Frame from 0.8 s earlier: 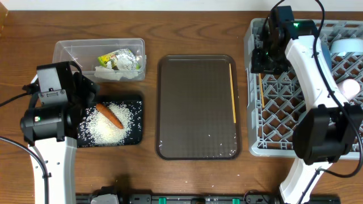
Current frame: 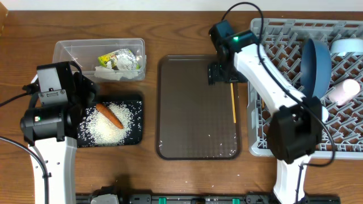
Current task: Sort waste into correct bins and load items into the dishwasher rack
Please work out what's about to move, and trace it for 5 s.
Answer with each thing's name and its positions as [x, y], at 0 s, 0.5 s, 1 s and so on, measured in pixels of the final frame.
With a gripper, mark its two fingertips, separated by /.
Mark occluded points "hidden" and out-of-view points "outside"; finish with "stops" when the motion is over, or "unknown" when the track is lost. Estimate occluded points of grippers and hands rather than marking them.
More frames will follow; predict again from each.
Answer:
wooden chopstick: [233, 93] [233, 93] [230, 93] [227, 94] [224, 95] [255, 68] [282, 48] [259, 79] stops
right gripper: [211, 81]/[234, 80] [210, 87]/[235, 85] [212, 89]/[234, 88] [216, 90]/[229, 89] [220, 91]/[225, 90] [252, 67]/[256, 67] [280, 47]/[284, 47] [256, 66]/[261, 66] [260, 97]/[263, 89] [264, 127]/[265, 112] [258, 150]/[256, 134]

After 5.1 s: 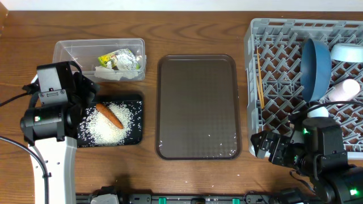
left gripper: [78, 91]/[93, 100] [78, 91]/[93, 100] [78, 91]/[93, 100] [78, 91]/[93, 100] [78, 91]/[93, 100] [78, 91]/[93, 100] [79, 93]/[95, 102] [82, 105]/[109, 107] [85, 115]/[119, 112] [89, 118]/[122, 113] [90, 117]/[123, 112]
right gripper: [256, 154]/[254, 138] [249, 140]/[263, 125] [243, 125]/[271, 113] [253, 120]/[285, 114] [258, 117]/[291, 113] stops

